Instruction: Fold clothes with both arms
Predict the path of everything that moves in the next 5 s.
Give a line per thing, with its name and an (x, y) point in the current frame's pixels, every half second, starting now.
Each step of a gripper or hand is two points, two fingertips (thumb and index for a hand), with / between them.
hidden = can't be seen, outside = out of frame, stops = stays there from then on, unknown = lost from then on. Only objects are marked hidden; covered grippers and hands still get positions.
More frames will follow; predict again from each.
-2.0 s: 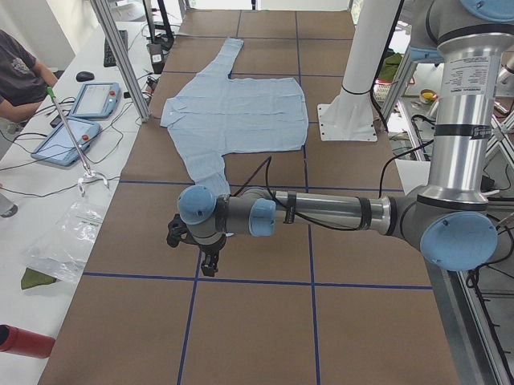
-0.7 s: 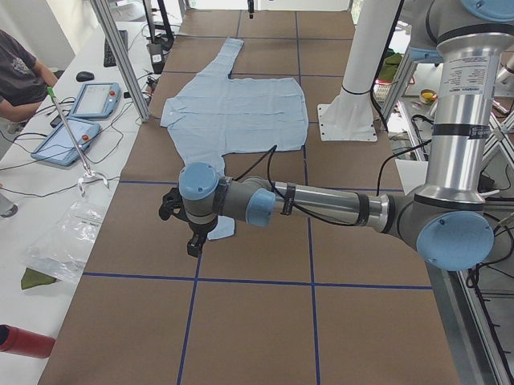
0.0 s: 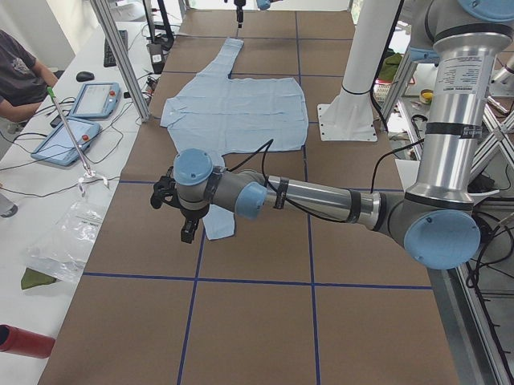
robot's right gripper: (241, 29)/(239, 22) (235, 36)/(233, 29) (232, 36)/(232, 30) (233, 39)/(234, 33) (236, 44)/(236, 37) (236, 45)/(237, 38) stops

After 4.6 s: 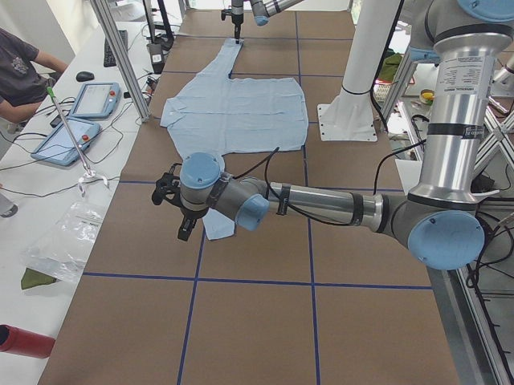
robot's left gripper: (186, 234)/(198, 209) (186, 235)/(198, 209) (186, 235)/(198, 210) (186, 234)/(198, 209) (186, 235)/(198, 209) (188, 237)/(199, 212) (190, 242)/(200, 216) (192, 251)/(201, 224) stops
robot's right gripper: (238, 45)/(239, 41) (236, 44)/(237, 41) (235, 43)/(236, 40) (235, 42)/(236, 41) (231, 40)/(231, 40) (220, 38)/(220, 38) (204, 38)/(204, 38) (193, 55)/(193, 55) (200, 90)/(200, 90) (210, 116)/(208, 113) (214, 120)/(209, 109)

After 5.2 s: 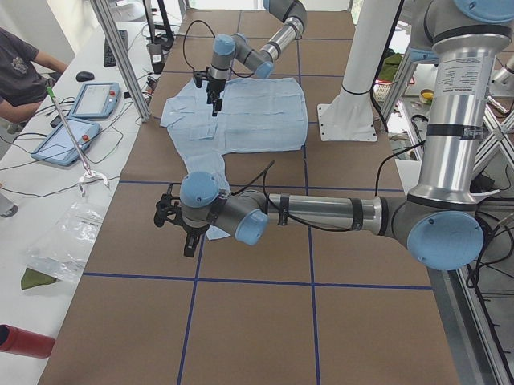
robot's left gripper: (191, 250)/(199, 224) (204, 234)/(205, 211) (222, 229)/(218, 210) (223, 238)/(219, 221) (224, 239)/(221, 225) (225, 239)/(222, 226) (225, 238)/(223, 228) (226, 239)/(224, 230) (226, 236)/(225, 231) (224, 224)/(224, 224) (217, 193)/(217, 192)
robot's right gripper: (214, 117)/(209, 106) (214, 97)/(212, 87) (216, 87)/(214, 77) (217, 87)/(215, 77) (217, 87)/(215, 77) (217, 87)/(215, 77) (217, 87)/(216, 77) (217, 87)/(216, 77) (218, 87)/(216, 77) (218, 86)/(216, 76) (220, 73)/(219, 64)

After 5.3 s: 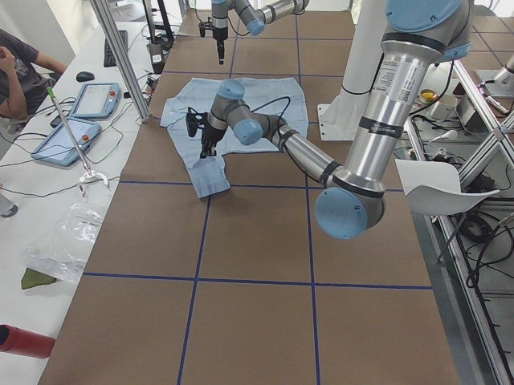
robot's left gripper: (202, 156)/(202, 156) (196, 100)/(196, 100) (193, 66)/(193, 66) (205, 71)/(205, 71) (219, 76)/(219, 76) (237, 73)/(235, 66) (238, 83)/(234, 66) (238, 97)/(234, 80) (247, 113)/(245, 96) stops
robot's right gripper: (222, 65)/(221, 56) (224, 53)/(222, 44) (226, 51)/(224, 42) (226, 51)/(224, 42) (226, 52)/(224, 43) (226, 52)/(224, 43) (227, 52)/(225, 44) (233, 54)/(232, 47) (251, 69)/(251, 62) (274, 78)/(274, 70) (283, 82)/(283, 74)

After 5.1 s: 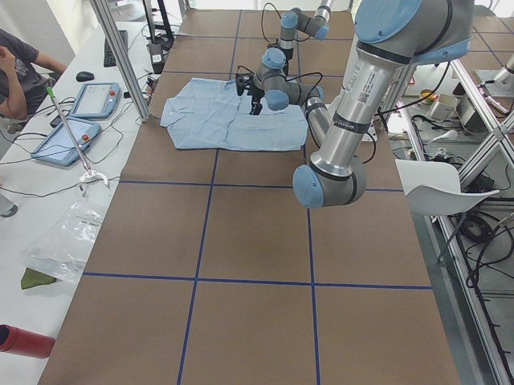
robot's left gripper: (251, 114)/(249, 97) (251, 114)/(249, 96) (251, 114)/(249, 96) (251, 114)/(249, 96) (251, 114)/(249, 97) (251, 114)/(249, 97) (251, 114)/(249, 97) (251, 114)/(249, 97) (251, 115)/(249, 98) (251, 118)/(249, 101) (258, 128)/(255, 111)
robot's right gripper: (284, 82)/(283, 74) (288, 83)/(287, 76) (290, 84)/(289, 77) stops

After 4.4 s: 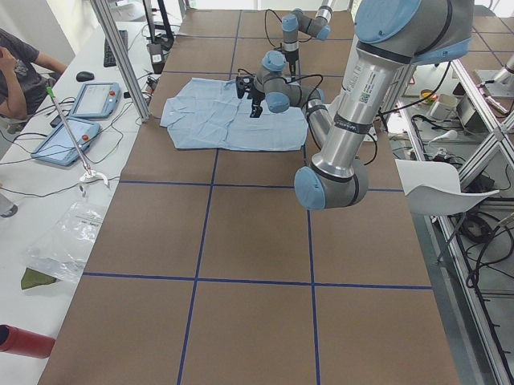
person's hand: (1, 52)/(3, 47) (1, 52)/(3, 47) (1, 52)/(3, 47) (1, 52)/(3, 47) (1, 52)/(3, 47) (1, 52)/(3, 47) (1, 52)/(3, 47) (1, 52)/(4, 47) (2, 52)/(5, 47) (39, 71)/(42, 73) outside
robot's left gripper: (251, 117)/(249, 100) (254, 123)/(251, 107) (278, 140)/(274, 124) (297, 147)/(292, 134) (300, 149)/(296, 139) (301, 150)/(298, 141) (301, 151)/(299, 144) (300, 150)/(299, 147) (298, 146)/(298, 146) (292, 142)/(292, 142) (287, 144)/(287, 144)
robot's right gripper: (293, 81)/(293, 81) (292, 80)/(292, 80) (290, 78)/(290, 78) (289, 78)/(289, 78) (288, 77)/(288, 77) (287, 77)/(287, 77) (287, 77)/(287, 77) (287, 77)/(287, 77) (286, 76)/(286, 76) (283, 73)/(283, 73) (281, 71)/(281, 71)

